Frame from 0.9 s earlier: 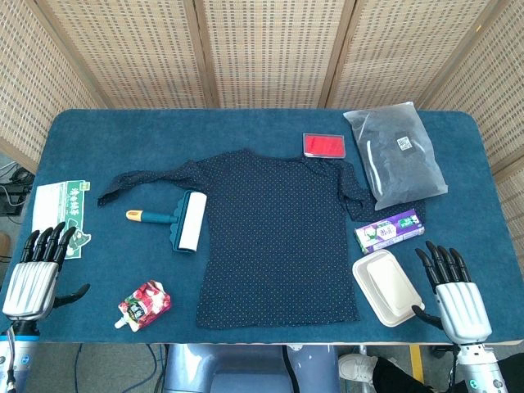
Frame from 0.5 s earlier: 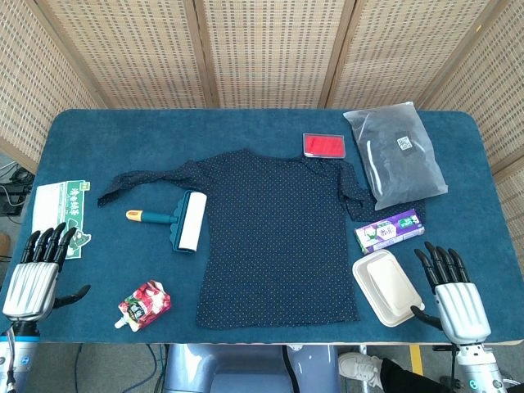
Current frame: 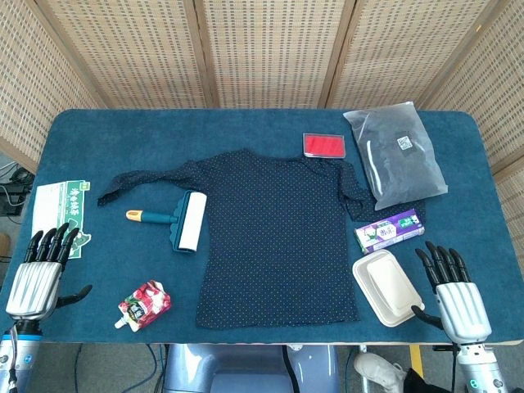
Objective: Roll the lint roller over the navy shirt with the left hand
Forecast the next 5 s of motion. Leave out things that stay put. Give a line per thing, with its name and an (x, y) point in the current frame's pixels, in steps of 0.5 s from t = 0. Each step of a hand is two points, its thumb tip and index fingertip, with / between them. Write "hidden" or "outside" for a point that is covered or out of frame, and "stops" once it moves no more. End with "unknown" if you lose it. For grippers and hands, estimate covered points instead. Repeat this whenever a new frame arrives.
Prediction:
teal lint roller with white roll: (174, 220) (174, 220) (174, 220) (174, 220) (174, 220) (174, 220) (174, 220) (174, 220) (179, 214) (195, 213) (204, 217)
left robot hand: (92, 286)/(78, 228) (98, 269)/(86, 213) (112, 247)/(107, 205) (128, 230)/(130, 200) (147, 226)/(150, 197) (153, 227)/(156, 200) (161, 229)/(164, 203) (162, 228)/(165, 208) (166, 223)/(171, 205) (183, 219)/(191, 204) (184, 206)/(205, 202)
right robot hand: (412, 307)/(416, 249) (413, 306)/(417, 248) (414, 305)/(419, 248) (420, 303)/(425, 245) (427, 299)/(434, 242) (431, 297)/(439, 240) (431, 296)/(440, 240) (432, 296)/(441, 239) (432, 296)/(442, 239) (435, 296)/(447, 238) (436, 296)/(450, 238)

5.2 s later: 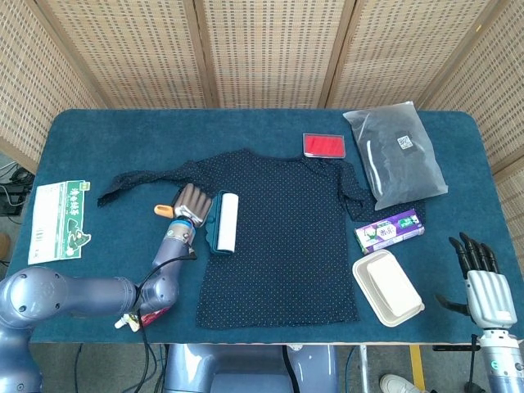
teal lint roller with white roll: (206, 220) (226, 226) (242, 230) (223, 228) (208, 226) (231, 232) (253, 239) (221, 229) (191, 210) (175, 212) (166, 214)
left robot hand: (180, 197)/(210, 201) (203, 201)/(233, 209) (219, 205)/(251, 214) (199, 202)/(231, 212) (184, 199)/(216, 209) (207, 206)/(239, 216) (229, 213)/(260, 224) (199, 210)/(226, 213) (178, 219)/(186, 195) (168, 218)/(174, 177) (158, 231)/(165, 177)
right robot hand: (436, 296)/(450, 237) (436, 296)/(450, 238) (436, 296)/(448, 239) (433, 298)/(444, 240) (429, 300)/(438, 242) (430, 299)/(440, 241) (433, 298)/(444, 240) (429, 300)/(439, 242) stops

